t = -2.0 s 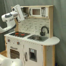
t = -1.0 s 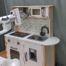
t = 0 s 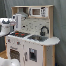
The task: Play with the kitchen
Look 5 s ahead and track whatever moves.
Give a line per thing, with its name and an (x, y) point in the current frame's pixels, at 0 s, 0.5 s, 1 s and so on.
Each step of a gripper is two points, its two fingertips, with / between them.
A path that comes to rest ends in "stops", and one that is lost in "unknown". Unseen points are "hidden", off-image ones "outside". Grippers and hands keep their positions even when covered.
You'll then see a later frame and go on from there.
gripper: (25, 20)/(25, 26) (27, 23)/(25, 29) (30, 25)/(27, 31) (32, 27)/(29, 32) (34, 30)/(30, 35) (35, 34)/(30, 38) (36, 36)/(30, 39) (36, 37)/(30, 39) (36, 38)/(31, 39) (38, 38)/(32, 40) (38, 38)/(33, 40)

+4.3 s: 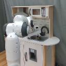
small metal pot: (36, 38) (36, 38) (36, 38) (36, 38) (36, 38) (36, 38) (37, 38) (36, 35) hidden hidden hidden
gripper: (37, 37)/(32, 40) (38, 38)/(33, 40) (37, 38)/(32, 41) (36, 39)/(31, 41) (33, 40)/(33, 40) (32, 39)/(32, 39) (33, 38)/(33, 38) (32, 34)/(32, 34) (27, 31)/(27, 31) (22, 29)/(22, 29) (19, 30)/(19, 30)

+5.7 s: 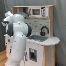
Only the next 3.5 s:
gripper: (18, 31)/(18, 31) (17, 31)/(17, 31) (17, 31)/(17, 31) (17, 31)/(17, 31) (16, 30)/(16, 30) (15, 30)/(15, 30) (13, 32)/(13, 32) (15, 31)/(14, 32)

